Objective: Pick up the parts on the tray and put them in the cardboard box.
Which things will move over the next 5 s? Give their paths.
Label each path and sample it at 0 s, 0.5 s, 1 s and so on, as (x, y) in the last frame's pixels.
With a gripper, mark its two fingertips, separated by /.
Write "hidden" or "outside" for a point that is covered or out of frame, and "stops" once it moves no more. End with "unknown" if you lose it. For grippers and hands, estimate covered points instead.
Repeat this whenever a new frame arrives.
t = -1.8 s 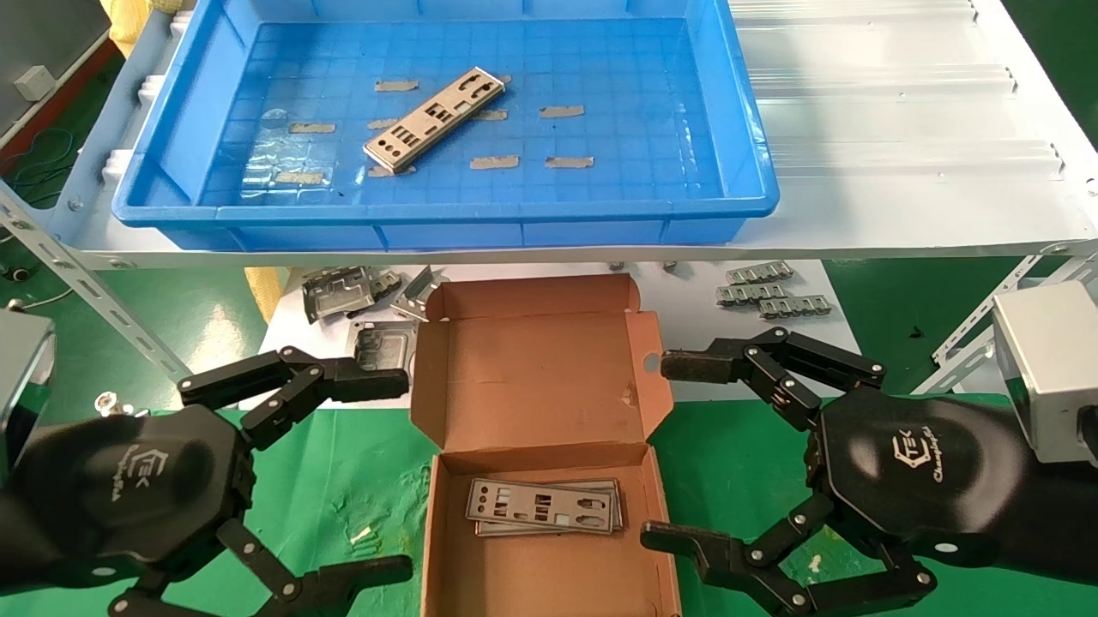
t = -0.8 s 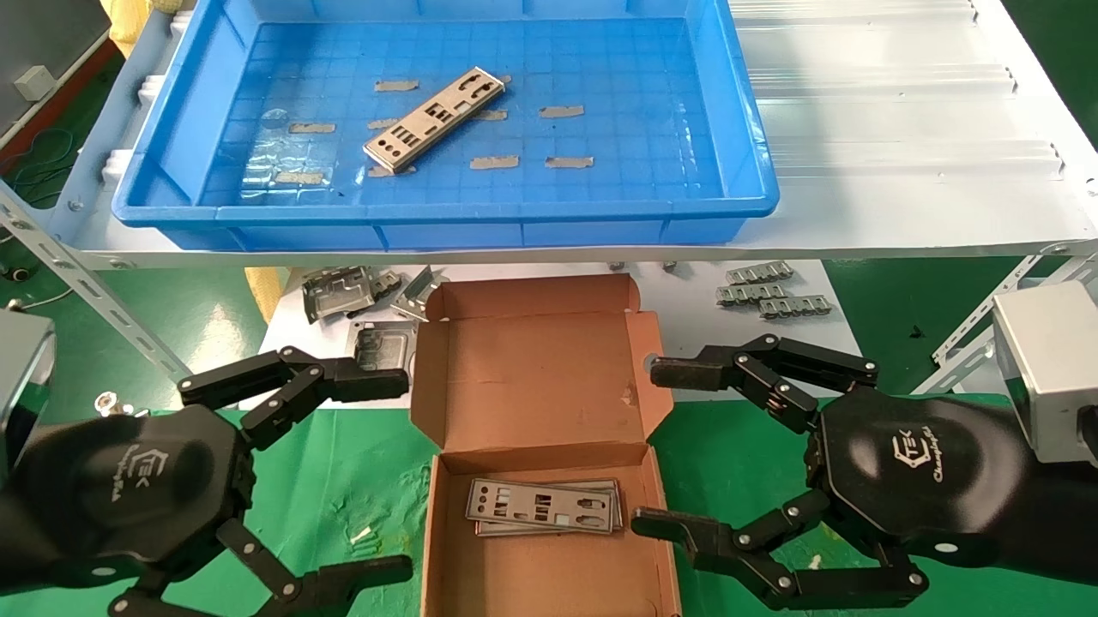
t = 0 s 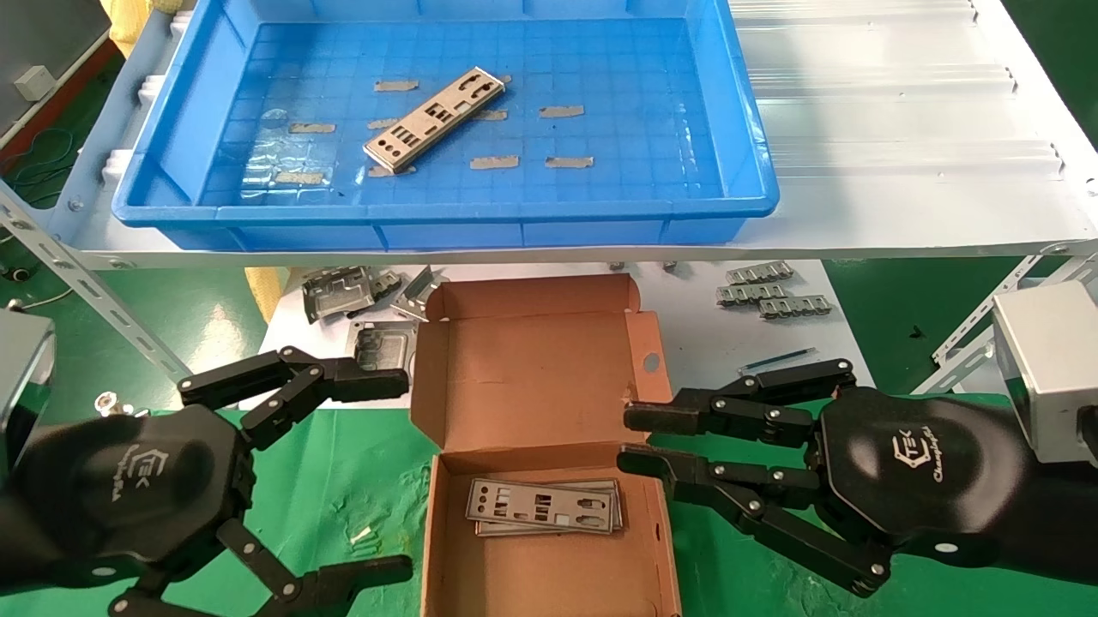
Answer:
robot's left gripper: (387, 542)/(388, 391) (387, 542)/(388, 391) (404, 469)/(394, 335) (468, 217)/(432, 129) (496, 84)/(448, 23) (481, 83)/(428, 36) (478, 97)/(425, 50) (479, 107)/(428, 61) (484, 113)/(431, 71) stops
robot's right gripper: (621, 468)/(626, 412) (620, 445)/(621, 433) (620, 443)/(621, 435) (620, 443)/(621, 435) (620, 444)/(621, 434) (621, 462)/(625, 418) (631, 502)/(640, 387) (646, 532)/(656, 369) stops

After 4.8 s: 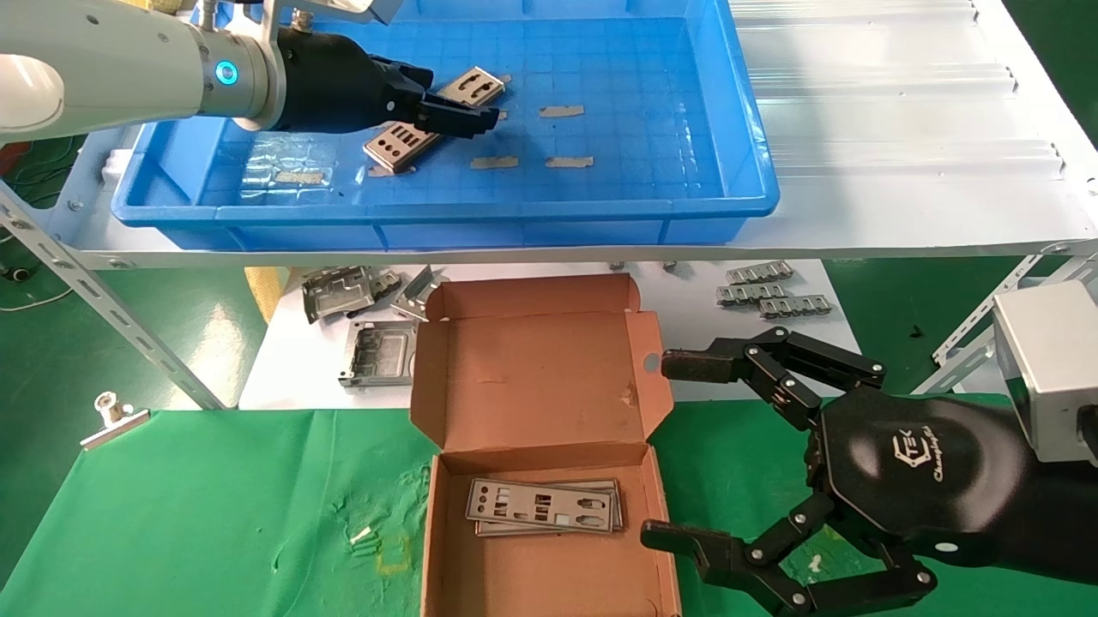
metal I/O shield plate: (436, 118) (436, 119) (436, 99) (432, 65) (437, 74) (444, 98) (437, 108) (437, 108) (437, 108) (440, 99) (453, 55)
metal I/O shield plate: (436, 122) (436, 122) (436, 103) (432, 69) (437, 77) (444, 101) stops
robot's left gripper: (486, 109)/(434, 73) (486, 101)/(448, 73) (482, 83)/(460, 66) (476, 37)/(454, 19) (486, 49)/(466, 26) (486, 76)/(468, 51) (485, 79)/(457, 47) (486, 86)/(448, 51) (479, 82)/(452, 60) (478, 63)/(459, 47) outside

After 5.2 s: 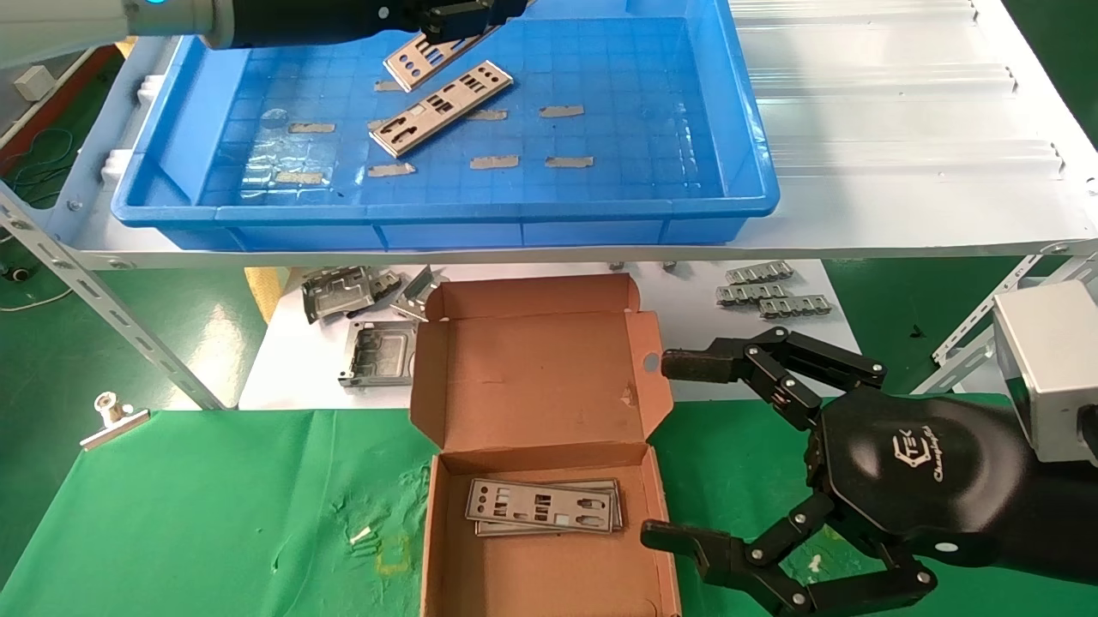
metal I/O shield plate: (458, 38) (474, 157) (492, 303) (513, 381) (535, 459) (547, 506) stops
robot's left gripper: outside (515, 35)/(499, 6) (537, 285)/(527, 251) (570, 471)/(564, 441) (578, 521)/(574, 491) (585, 525)/(579, 481) (595, 554)/(578, 472) (583, 559)/(564, 461) (550, 547)/(530, 443) (506, 536)/(489, 423) (447, 533)/(438, 404)

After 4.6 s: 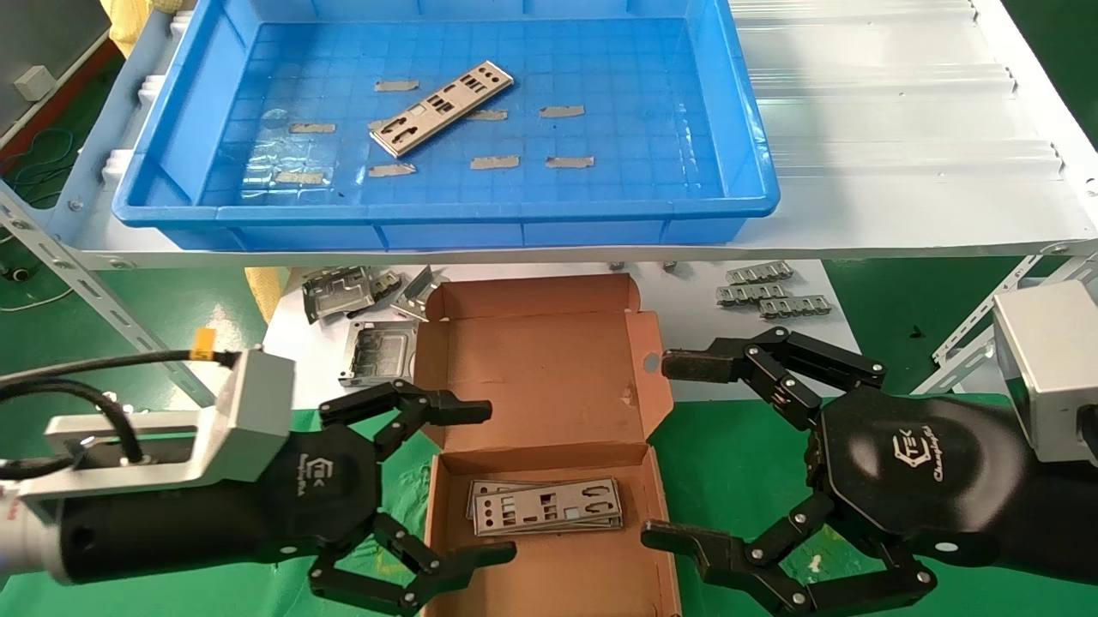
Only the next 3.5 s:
robot's left gripper: (496, 535)/(480, 419) (433, 534)/(425, 400) (379, 545)/(381, 391) (383, 544)/(384, 392) stops

